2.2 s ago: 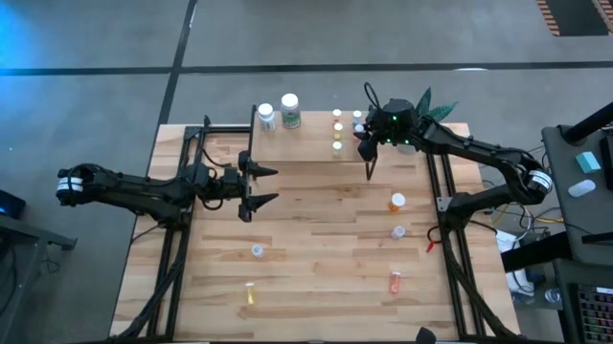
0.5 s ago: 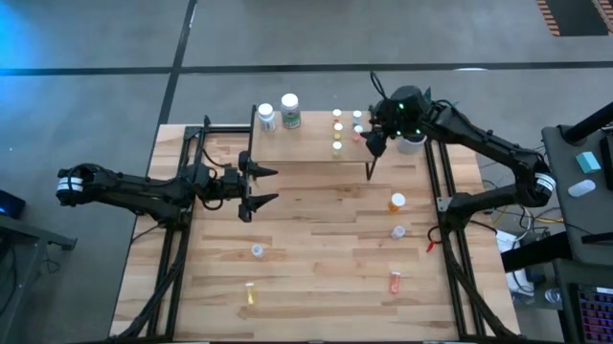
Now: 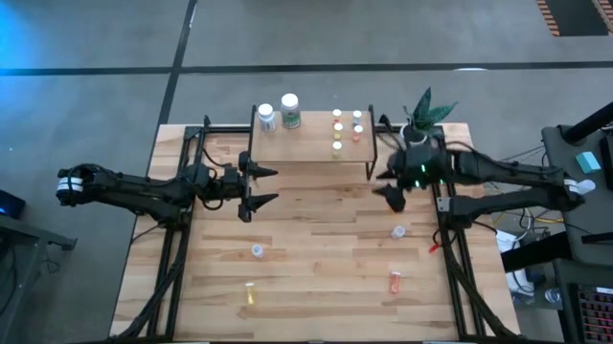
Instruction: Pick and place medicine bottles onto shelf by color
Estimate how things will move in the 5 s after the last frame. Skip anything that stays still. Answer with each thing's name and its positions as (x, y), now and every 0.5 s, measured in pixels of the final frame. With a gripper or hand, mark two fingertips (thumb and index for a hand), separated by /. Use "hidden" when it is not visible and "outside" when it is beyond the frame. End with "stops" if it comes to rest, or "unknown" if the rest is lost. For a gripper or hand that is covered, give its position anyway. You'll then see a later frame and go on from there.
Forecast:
robot's right gripper: (372, 190)/(376, 179) (379, 235)/(385, 223) (395, 268)/(402, 257) (393, 271)/(399, 258) (395, 270)/(401, 258) (393, 269)/(399, 257) (391, 266)/(396, 253) (397, 274)/(404, 263) (398, 275)/(405, 264) (400, 276)/(407, 266) (398, 285)/(405, 275)

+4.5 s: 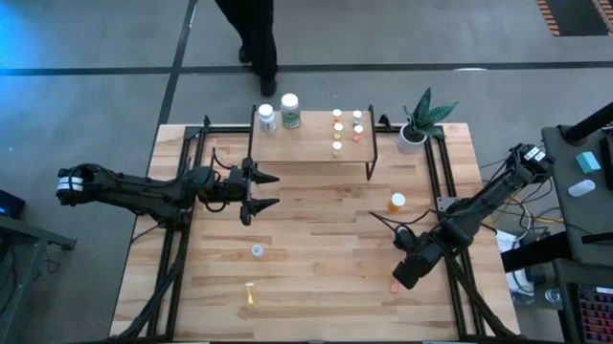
hand on the left: outside (271, 14)/(276, 21) (264, 15)/(269, 22) (238, 11)/(243, 17) (206, 15)/(212, 20) (168, 35)/(175, 40) (146, 57)/(154, 63) (106, 56)/(112, 61) (3, 52)/(11, 55) outside outside
robot's right gripper: (400, 276)/(407, 266) (398, 285)/(405, 275) (397, 283)/(405, 273) (395, 278)/(404, 269) (394, 282)/(404, 274) (395, 284)/(404, 275) (394, 284)/(403, 275) (394, 286)/(403, 277) stops

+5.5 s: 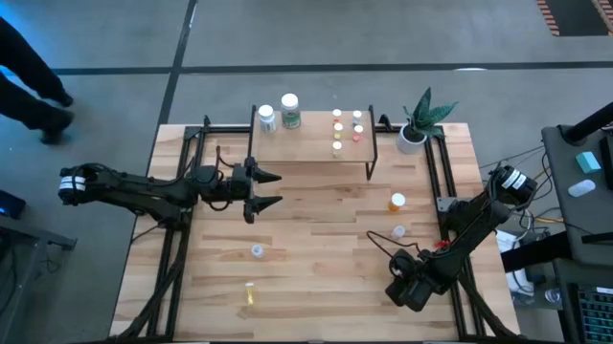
red pill bottle with white cap: hidden hidden hidden hidden (371, 188) (344, 190) (352, 167) (358, 155) (358, 151) stops
robot's left gripper: (282, 179)/(282, 197) (282, 178)/(282, 196) (282, 176)/(282, 194) (280, 170)/(280, 189) (276, 162)/(278, 183) (275, 160)/(278, 180) stops
robot's right gripper: (399, 284)/(404, 278) (397, 283)/(401, 278) (391, 281)/(394, 275) (361, 236)/(364, 231) (370, 179)/(376, 175) (333, 195)/(337, 189) (353, 158)/(358, 154) (356, 150)/(361, 146) stops

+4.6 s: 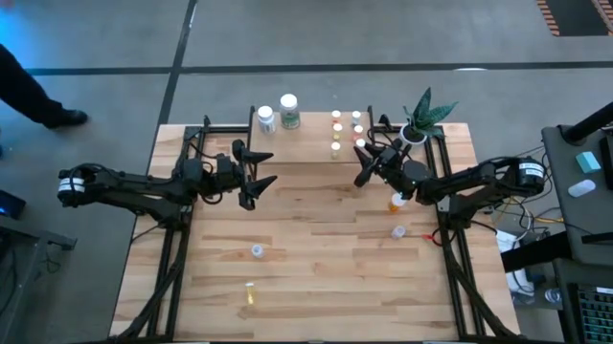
hand on the right: outside outside outside (142, 86)/(136, 94) (234, 75)/(228, 82) (326, 54)/(320, 61) (382, 49)/(376, 56) (456, 67)/(449, 73) (536, 84)/(528, 89) (585, 90)/(575, 94) outside
robot's right gripper: (355, 146)/(359, 142) (352, 147)/(357, 142) (355, 145)/(361, 142) (359, 143)/(364, 140) (350, 145)/(356, 142) (352, 144)/(358, 142) (352, 146)/(358, 143) (350, 147)/(360, 142) (350, 145)/(364, 139) (359, 143)/(374, 135) (374, 189)/(383, 173)

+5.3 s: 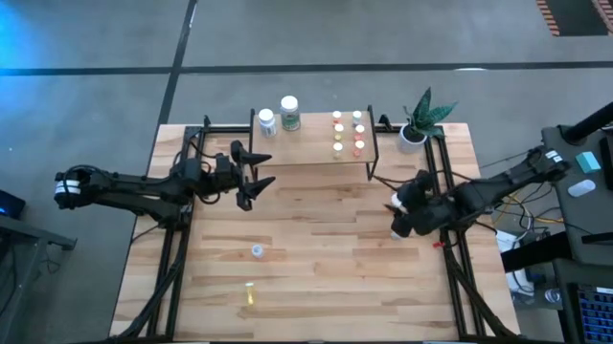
small white medicine bottle: (397, 232) (397, 232) (397, 232) (397, 232) (396, 232) (383, 228) (350, 208) (319, 177) (300, 149) (296, 141) (294, 140)
robot's right gripper: (385, 204)/(392, 190) (396, 233)/(404, 219) (399, 238)/(405, 225) (396, 238)/(402, 227) (395, 236)/(398, 229) (383, 238)/(385, 230) (351, 215)/(352, 207) (314, 180)/(315, 170) (299, 151)/(300, 142) (296, 147)/(297, 139) (294, 143)/(296, 135)

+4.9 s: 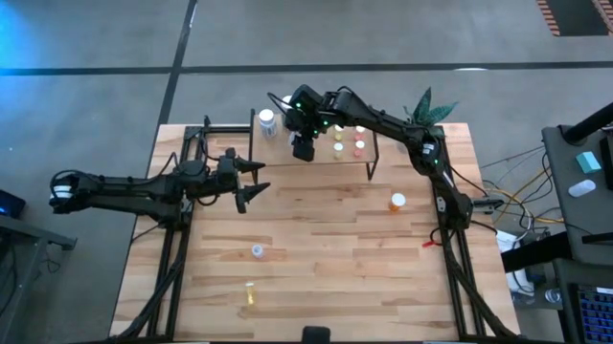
robot's left gripper: (265, 165)/(269, 183) (265, 166)/(270, 183) (265, 166)/(270, 183) (265, 166)/(270, 183) (265, 166)/(270, 183) (265, 166)/(270, 183) (264, 161)/(269, 180) (264, 163)/(268, 182) (263, 204)/(258, 222) (257, 231)/(250, 250) (256, 238)/(252, 256)
robot's right gripper: (294, 143)/(296, 136) (294, 144)/(296, 136) (292, 143)/(294, 134) (294, 139)/(296, 130) (301, 139)/(302, 129) (310, 169)/(309, 159) (346, 185)/(345, 174) (353, 189)/(351, 179) (342, 196)/(340, 189) (341, 205)/(341, 205) (343, 208)/(343, 208)

